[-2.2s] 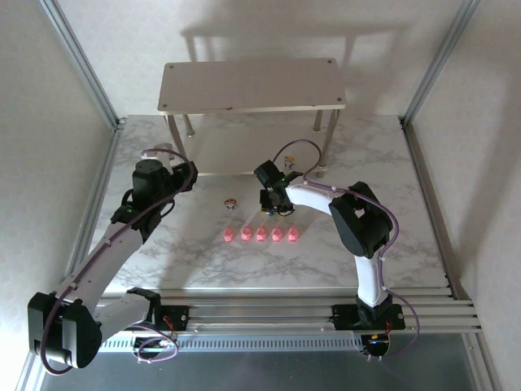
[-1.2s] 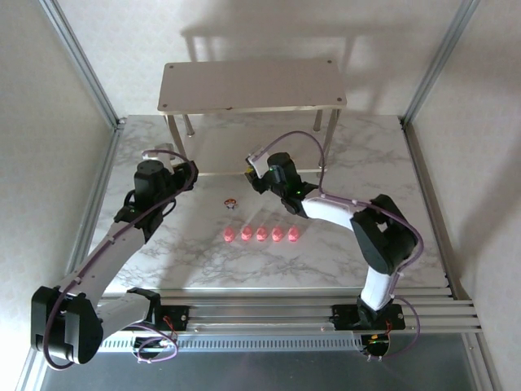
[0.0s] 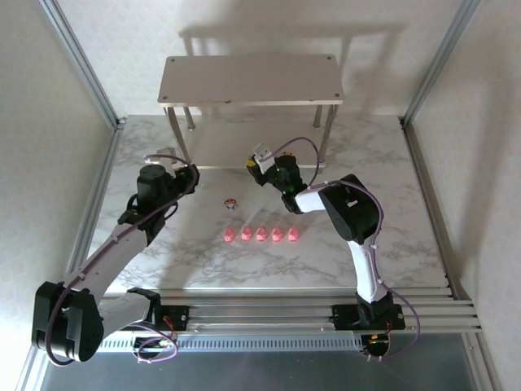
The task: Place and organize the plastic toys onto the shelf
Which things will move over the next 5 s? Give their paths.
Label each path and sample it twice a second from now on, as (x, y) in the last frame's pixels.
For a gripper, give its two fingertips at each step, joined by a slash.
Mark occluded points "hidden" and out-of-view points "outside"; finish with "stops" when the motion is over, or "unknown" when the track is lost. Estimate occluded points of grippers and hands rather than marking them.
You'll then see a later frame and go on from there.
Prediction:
robot's left gripper: (182, 169)/(193, 166) (180, 168)/(191, 166) (179, 171)/(192, 168) (178, 172)/(191, 169) (177, 172)/(190, 169) (177, 172)/(190, 169) (177, 173)/(190, 170) (177, 173)/(190, 170) (177, 173)/(191, 170) (181, 173)/(196, 171) (211, 188)/(225, 190)
robot's right gripper: (249, 160)/(254, 156) (251, 153)/(256, 149) (248, 150)/(253, 147) (247, 153)/(252, 149) (247, 153)/(252, 150) (247, 154)/(252, 151) (247, 155)/(253, 150) (245, 155)/(254, 149) (245, 155)/(255, 147) (244, 136)/(255, 129) (256, 174)/(267, 168)

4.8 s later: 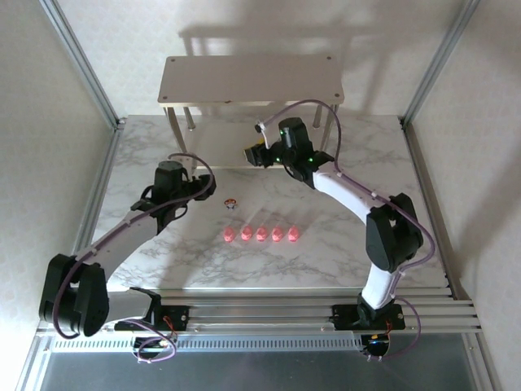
robot's left gripper: (197, 179)/(212, 179) (218, 194)/(232, 198) (223, 196)/(236, 201) (226, 194)/(238, 200) (225, 198)/(237, 203) (228, 197)/(234, 200) (227, 192)/(233, 195) (220, 151)/(226, 154) (218, 152)/(223, 154) (213, 151)/(219, 153) (214, 151)/(219, 153)
robot's right gripper: (247, 150)/(258, 144) (266, 185)/(277, 178) (272, 187)/(283, 181) (277, 185)/(289, 179) (278, 185)/(290, 178) (279, 184)/(291, 178) (281, 184)/(293, 178) (282, 182)/(294, 176) (283, 178)/(295, 172) stops

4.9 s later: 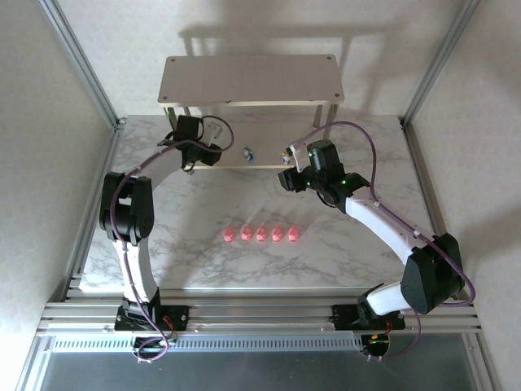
robot's left gripper: (213, 151)/(219, 153) (214, 151)/(219, 153) (212, 151)/(220, 154) (208, 155)/(219, 159) (205, 148)/(218, 153) (206, 148)/(218, 152) (198, 152)/(212, 154) (191, 152)/(205, 153) (188, 151)/(202, 152) stops
robot's right gripper: (282, 175)/(295, 168) (282, 173)/(295, 167) (282, 173)/(295, 167) (282, 173)/(295, 167) (283, 171)/(296, 165) (280, 170)/(290, 167) (246, 158)/(259, 154) (246, 161)/(259, 157) (244, 154)/(256, 150) (245, 156)/(254, 153) (250, 153)/(251, 153)

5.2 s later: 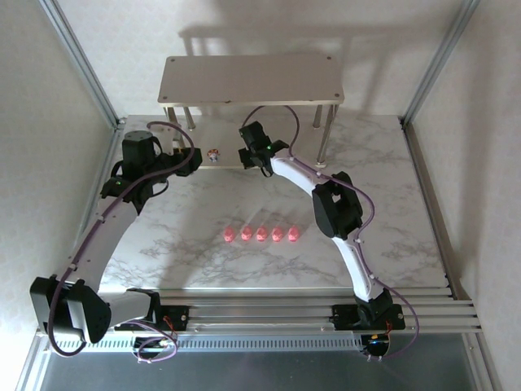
teal-haired figurine: hidden (250, 152) (254, 160) (243, 169) (243, 167) (241, 165) (240, 164) (240, 161) (239, 156) (246, 148) hidden
robot's left gripper: (186, 151)/(199, 151) (197, 151)/(208, 152) (219, 154)/(227, 156) (230, 159)/(238, 161) (235, 163)/(242, 166) (236, 164)/(242, 166) (237, 163)/(240, 164) (236, 160)/(239, 161) (234, 149)/(238, 151) (241, 145)/(245, 149) (252, 146)/(255, 150)
robot's right gripper: (250, 155)/(252, 155) (251, 157)/(254, 156) (256, 167)/(258, 165) (247, 176)/(248, 174) (243, 173)/(245, 171) (240, 172)/(241, 169) (239, 170)/(241, 168) (233, 175)/(242, 162) (258, 169)/(280, 148) (288, 162)/(317, 148) (298, 160)/(328, 148)

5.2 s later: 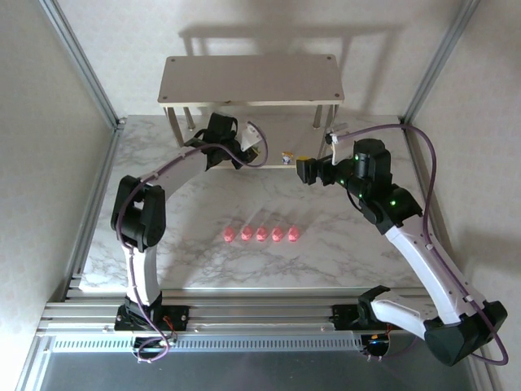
robot's left gripper: (253, 149)/(256, 153) (254, 152)/(257, 156) (252, 150)/(254, 154) (250, 150)/(253, 155) (250, 149)/(253, 154) (250, 147)/(254, 155) (248, 147)/(253, 155) (245, 145)/(252, 156) (243, 144)/(250, 155) (242, 149)/(250, 160) (237, 135)/(245, 144)

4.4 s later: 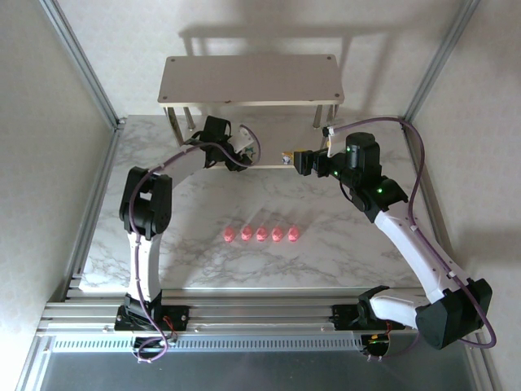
robot's left gripper: (242, 149)/(250, 161) (238, 136)/(246, 147) (214, 128)/(225, 134) (184, 162)/(196, 162) (183, 170)/(197, 169) (178, 168)/(192, 166) (178, 168)/(192, 167) (177, 166)/(191, 165) (181, 151)/(194, 149) (185, 120)/(200, 119) (186, 116)/(200, 115)
robot's right gripper: (298, 152)/(326, 144) (299, 154)/(328, 147) (307, 170)/(336, 163) (307, 205)/(327, 204) (287, 238)/(303, 238) (289, 234)/(303, 235) (287, 235)/(300, 235) (292, 233)/(292, 233) (299, 195)/(299, 195) (330, 103)/(330, 103) (328, 84)/(328, 84)

